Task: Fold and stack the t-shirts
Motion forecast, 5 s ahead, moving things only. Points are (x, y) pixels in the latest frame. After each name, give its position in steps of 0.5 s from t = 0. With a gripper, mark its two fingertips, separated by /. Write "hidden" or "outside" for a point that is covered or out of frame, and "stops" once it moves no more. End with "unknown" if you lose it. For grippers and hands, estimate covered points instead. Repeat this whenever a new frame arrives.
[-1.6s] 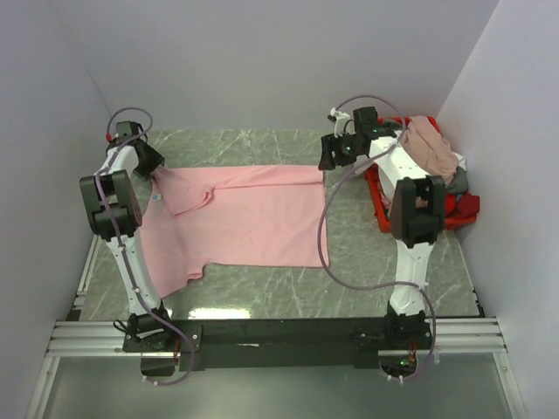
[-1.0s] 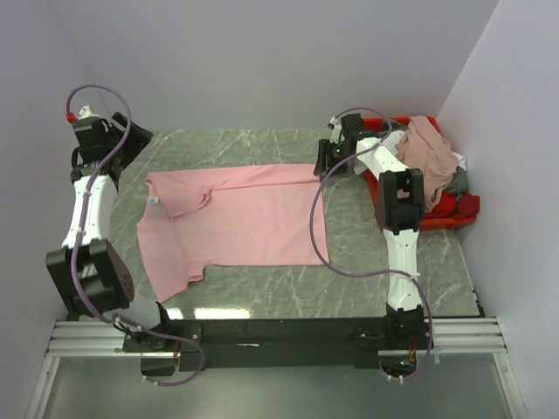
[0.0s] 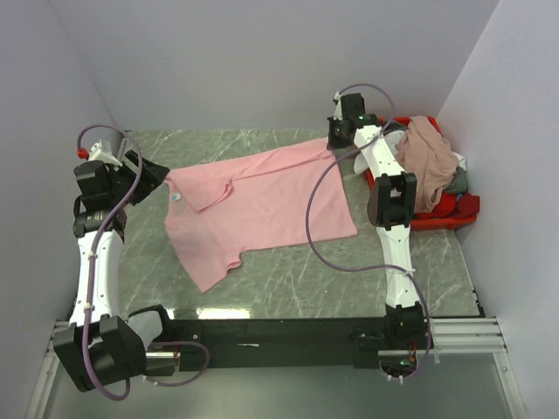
pink t-shirt: (256, 207) (261, 204) (265, 202) (265, 202) (265, 202) (265, 202) (265, 201) (265, 199) (265, 199) (265, 196) (265, 191)
robot's left gripper: (150, 183)/(167, 169) (185, 215)/(198, 201) (230, 285)/(246, 278) (217, 289)/(228, 278) (213, 285)/(220, 275) (221, 279)/(221, 279) (216, 273)/(216, 273) (213, 271)/(213, 271) (212, 269)/(212, 269) (208, 255)/(208, 255) (206, 229)/(206, 229)
robot's right gripper: (329, 148)/(329, 148) (325, 148)/(342, 142) (309, 230)/(307, 207) (324, 245)/(325, 222) (328, 241)/(331, 220) (331, 240)/(334, 219) (353, 242)/(354, 221) (365, 235)/(364, 217) (362, 227)/(361, 220) (360, 212)/(360, 212) (356, 196)/(356, 196)

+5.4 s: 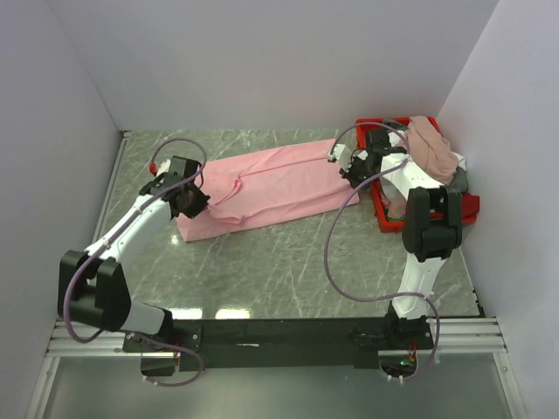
robot's left gripper: (205, 207)/(205, 207) (208, 196)/(208, 196) (207, 189)/(207, 189) (206, 187)/(206, 187) (205, 182)/(205, 182) (203, 175)/(203, 175) (201, 172)/(201, 172) (202, 167)/(202, 167) (200, 171)/(200, 171) (200, 178)/(200, 178) (184, 179)/(204, 166)
robot's right gripper: (352, 187)/(352, 187) (349, 184)/(349, 184) (349, 182)/(349, 182) (349, 180)/(349, 180) (347, 176)/(347, 176) (346, 170)/(346, 170) (343, 165)/(343, 165) (342, 161)/(342, 161) (341, 162)/(341, 162) (339, 162)/(339, 162) (333, 163)/(344, 154)

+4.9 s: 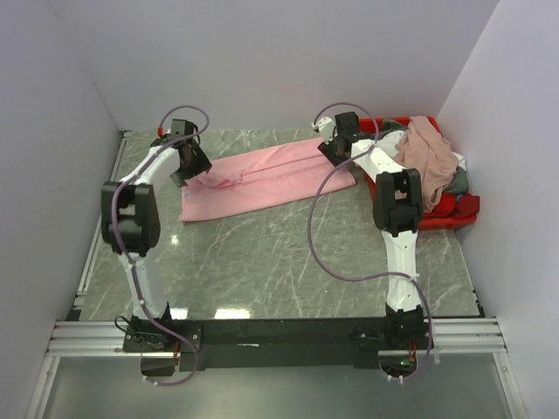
pink t-shirt: (265, 179) (265, 179) (265, 179) (264, 179) (261, 179) (255, 176) (260, 182) (259, 212) (257, 223) stops
robot's left gripper: (187, 183)/(206, 171) (182, 217)/(197, 199) (194, 238)/(204, 218) (189, 218)/(190, 215) (183, 218)/(183, 217) (176, 207)/(176, 206) (174, 202)/(175, 202) (174, 194)/(175, 193) (160, 175)/(168, 168) (212, 184)/(212, 184) (213, 195)/(213, 195)
robot's right gripper: (335, 164)/(344, 155) (328, 180)/(333, 166) (330, 208)/(331, 193) (334, 210)/(333, 195) (337, 191)/(336, 180) (334, 190)/(334, 190) (335, 199)/(335, 199) (311, 277)/(311, 275) (288, 250)/(288, 236) (305, 234)/(309, 222) (306, 233)/(310, 221)

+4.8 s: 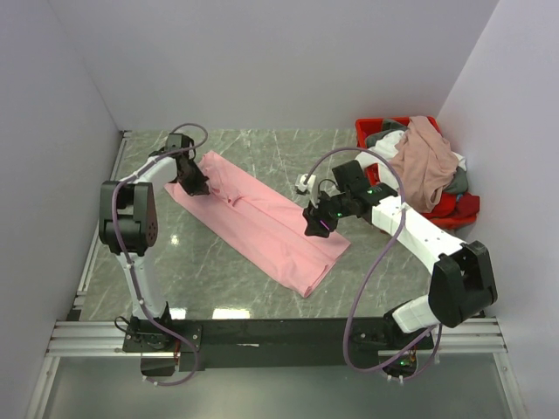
pink t-shirt: (257, 223) (257, 223) (257, 223) (257, 223) (257, 223) (258, 223) (252, 216) (247, 211) stops
robot's left gripper: (209, 193)/(209, 193) (219, 191)/(219, 191) (235, 184)/(235, 184) (230, 172)/(239, 167) (168, 197)/(176, 186) (176, 203)/(182, 195) (182, 172)/(182, 171) (180, 161)/(188, 148) (132, 148)/(148, 132) (143, 193)/(159, 178) (159, 217)/(174, 202)
robot's right gripper: (305, 233)/(309, 222) (308, 230)/(312, 218) (312, 228)/(317, 216) (321, 223)/(326, 211) (329, 232)/(336, 223) (329, 237)/(334, 231) (328, 237)/(332, 232) (291, 274)/(287, 258) (266, 286)/(259, 270) (262, 285)/(260, 280) (256, 295)/(253, 290)

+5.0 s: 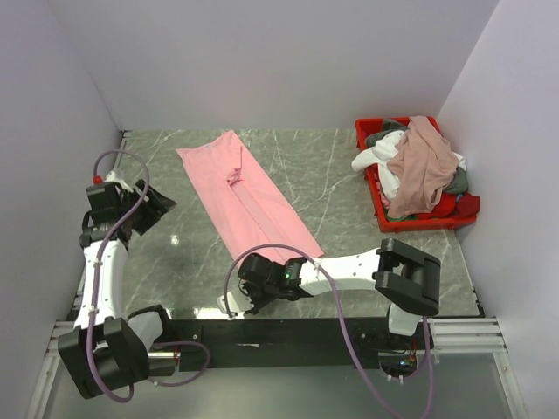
robot's left gripper: (159, 217)/(174, 202) (177, 216)/(187, 201) (175, 178)/(185, 166) (175, 167)/(182, 160) (178, 161)/(182, 157) (183, 154)/(183, 154) (183, 161)/(191, 151) (196, 148)/(224, 159) (249, 247)/(257, 271) (257, 283)/(260, 303) (261, 286)/(262, 292)
robot's right gripper: (256, 295)/(253, 290) (279, 227)/(281, 211) (303, 229)/(311, 224) (302, 233)/(306, 231) (305, 239)/(306, 239) (308, 248)/(308, 248) (304, 252)/(310, 249) (317, 234)/(319, 208) (324, 262)/(317, 236) (325, 272)/(317, 249) (321, 281)/(311, 259)

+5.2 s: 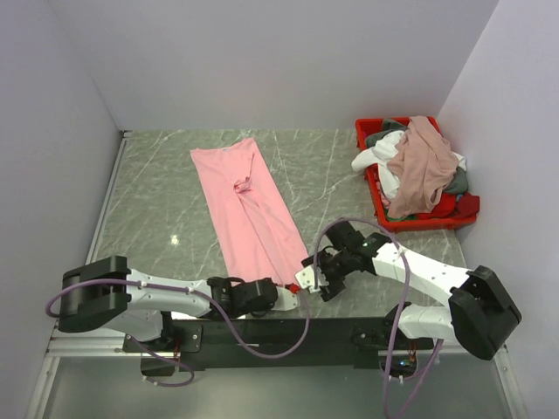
pink t-shirt: (251, 222) (250, 222) (250, 223) (250, 223) (250, 223) (250, 223) (250, 223) (247, 215) (245, 205) (244, 199) (242, 196)
robot's left gripper: (261, 291)/(261, 291) (254, 296)/(254, 296) (255, 296)/(255, 296) (260, 294)/(260, 294) (261, 292)/(261, 292) (258, 295)/(258, 295) (261, 296)/(261, 296) (259, 287)/(259, 287) (234, 231)/(234, 231) (226, 199)/(226, 199) (222, 194)/(222, 194)
robot's right gripper: (319, 291)/(307, 271) (309, 285)/(302, 272) (311, 293)/(302, 277) (305, 289)/(297, 269) (311, 297)/(300, 279) (305, 287)/(302, 282) (304, 284)/(304, 284) (302, 265)/(302, 265) (277, 216)/(277, 216) (268, 189)/(268, 189) (266, 184)/(266, 184)

